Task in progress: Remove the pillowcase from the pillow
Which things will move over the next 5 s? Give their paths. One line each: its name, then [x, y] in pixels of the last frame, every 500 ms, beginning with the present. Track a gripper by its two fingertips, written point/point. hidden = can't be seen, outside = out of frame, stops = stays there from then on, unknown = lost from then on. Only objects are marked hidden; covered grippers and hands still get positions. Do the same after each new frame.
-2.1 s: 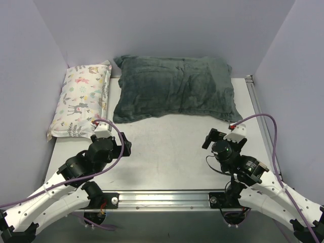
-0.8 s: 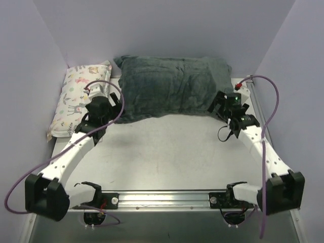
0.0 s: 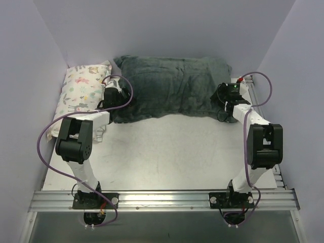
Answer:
grey and zebra-striped pillowcase: [175, 88] [173, 90] [159, 106] [148, 126] [148, 130] stops
robot's left gripper: [124, 106]/[136, 100] [129, 100]/[129, 100] [106, 98]/[106, 98] [85, 128]/[99, 122] [100, 117]/[116, 113] [158, 117]/[175, 120] [167, 116]/[184, 119] [177, 118]/[194, 122] [190, 119]/[208, 125] [182, 118]/[200, 119] [181, 119]/[197, 119]
robot's right gripper: [213, 98]/[226, 108] [218, 99]/[219, 100] [210, 118]/[212, 119] [194, 141]/[207, 144] [209, 116]/[226, 123] [202, 109]/[213, 116] [202, 105]/[213, 113] [203, 107]/[205, 109] [196, 104]/[197, 105] [189, 103]/[190, 104] [188, 107]/[189, 108]

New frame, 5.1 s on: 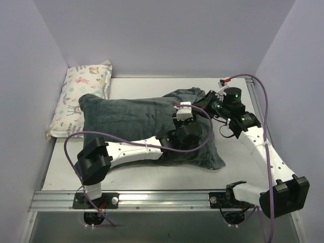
grey and zebra-striped pillowcase: [148, 131] [148, 131] [147, 132] [146, 132] [144, 132] [143, 132] [143, 132] [142, 133] [140, 133] [138, 134] [134, 132]
white pillow: hidden hidden hidden [148, 132] [147, 132] [147, 132] [147, 132] [146, 132] [145, 132] [143, 132] [139, 130]
robot's left gripper: [184, 119]/[194, 118] [179, 123]/[179, 123] [173, 122]/[173, 122] [168, 122]/[168, 122] [153, 126]/[153, 126] [156, 133]/[156, 133] [157, 131]/[157, 131] [155, 133]/[155, 133] [151, 132]/[151, 132] [144, 130]/[144, 130] [146, 129]/[146, 129]
robot's right gripper: [188, 107]/[189, 108] [191, 108]/[199, 114] [185, 124]/[199, 127] [182, 127]/[195, 127] [219, 128]/[220, 129] [208, 132]/[220, 138] [194, 149]/[208, 154] [205, 152]/[206, 153] [206, 150]/[207, 152] [208, 149]/[210, 152] [202, 134]/[206, 144]

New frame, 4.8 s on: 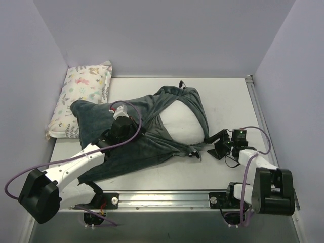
grey and zebra-striped pillowcase: [136, 133] [131, 130] [127, 127] [125, 125] [124, 126] [125, 127] [125, 128] [126, 129] [126, 129] [127, 132] [128, 136]
white pillow: [141, 131] [136, 128] [131, 125] [129, 123] [127, 123] [128, 125] [129, 126] [129, 127] [129, 128] [130, 131] [131, 136]
robot's left gripper: [144, 130]/[144, 130] [151, 129]/[151, 129] [146, 125]/[154, 125] [141, 116]/[155, 117] [150, 102]/[168, 105] [156, 103]/[172, 105] [158, 103]/[172, 105] [169, 106]/[169, 106] [161, 101]/[161, 101] [161, 130]/[161, 130] [165, 134]/[165, 134]
robot's right gripper: [204, 141]/[208, 151] [195, 126]/[196, 128] [185, 113]/[184, 115] [179, 103]/[179, 104] [172, 105]/[172, 106] [169, 107]/[169, 108] [170, 111]/[170, 111] [178, 117]/[179, 117] [190, 130]/[191, 131] [183, 126]/[194, 129] [189, 126]/[203, 126]

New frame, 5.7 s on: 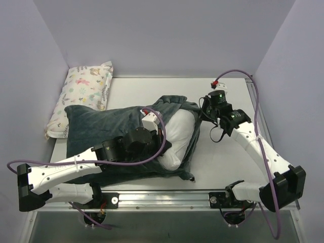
grey and zebra-striped pillowcase: [129, 142] [128, 142] [128, 142] [128, 142] [127, 143] [128, 144] [131, 146] [133, 149] [132, 150] [133, 149] [137, 147]
white pillow: [133, 142] [136, 142] [139, 143] [140, 144] [140, 145] [140, 145] [142, 147] [144, 149] [144, 151] [148, 150] [155, 147]
robot's left gripper: [171, 144]/[171, 144] [176, 152]/[176, 152] [181, 160]/[181, 160] [186, 172]/[186, 172] [187, 178]/[187, 178] [185, 171]/[185, 171] [191, 163]/[191, 163] [192, 159]/[201, 164] [168, 110]/[184, 113] [175, 121]/[183, 123] [169, 112]/[169, 112]
robot's right gripper: [200, 113]/[202, 114] [197, 113]/[199, 114] [183, 108]/[184, 109] [178, 102]/[179, 104] [171, 98]/[173, 100] [176, 103]/[186, 109] [200, 91]/[212, 101] [204, 131]/[217, 140] [199, 135]/[209, 143] [190, 137]/[197, 141] [207, 129]/[209, 130]

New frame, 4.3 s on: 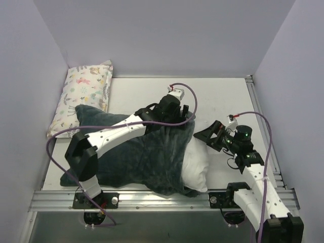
grey and zebra-striped pillowcase: [131, 150] [135, 148] [140, 146] [147, 144] [152, 142] [149, 140] [146, 138] [141, 136] [138, 135] stops
white pillow: [145, 151] [152, 148] [162, 144] [170, 141] [173, 140] [172, 138] [172, 135] [169, 132] [166, 132] [168, 132] [170, 132]
robot's left gripper: [171, 119]/[186, 123] [177, 120]/[177, 120] [145, 106]/[145, 106] [142, 107]/[156, 106] [157, 146]/[173, 151] [135, 141]/[135, 141] [122, 142]/[122, 142] [125, 101]/[142, 99] [148, 102]/[162, 102] [141, 100]/[141, 100] [138, 95]/[150, 93]
robot's right gripper: [194, 135]/[203, 141] [196, 136]/[198, 137] [220, 122]/[222, 124] [222, 123]/[224, 125] [222, 123]/[224, 125] [228, 120]/[230, 121] [222, 119]/[224, 120] [212, 109]/[215, 109] [206, 111]/[209, 110] [212, 111]/[215, 110] [213, 112]/[216, 112]

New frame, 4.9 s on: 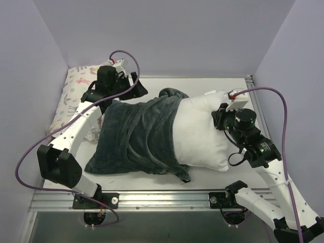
grey and zebra-striped pillowcase: [138, 136] [140, 135] [142, 134] [148, 133] [153, 134] [154, 135] [148, 135] [143, 137] [145, 124] [147, 114] [148, 113]
white pillow: [169, 133] [174, 130] [180, 127] [185, 132] [188, 137] [190, 139] [188, 139] [183, 136] [180, 122] [179, 113] [178, 111]
robot's left gripper: [135, 94]/[148, 92] [153, 102]/[155, 102] [132, 100]/[132, 100] [131, 95]/[144, 94] [138, 133]/[156, 137] [147, 157]/[164, 160] [147, 149]/[147, 149] [130, 126]/[130, 126] [144, 102]/[144, 102] [144, 93]/[144, 93] [144, 93]/[144, 93]
robot's right gripper: [213, 112]/[216, 112] [214, 110]/[217, 110] [229, 105]/[232, 105] [235, 115]/[238, 117] [221, 113]/[242, 119] [198, 143]/[221, 141] [217, 138]/[220, 138] [228, 110]/[230, 110] [201, 119]/[219, 116] [200, 116]/[222, 116] [203, 107]/[220, 113]

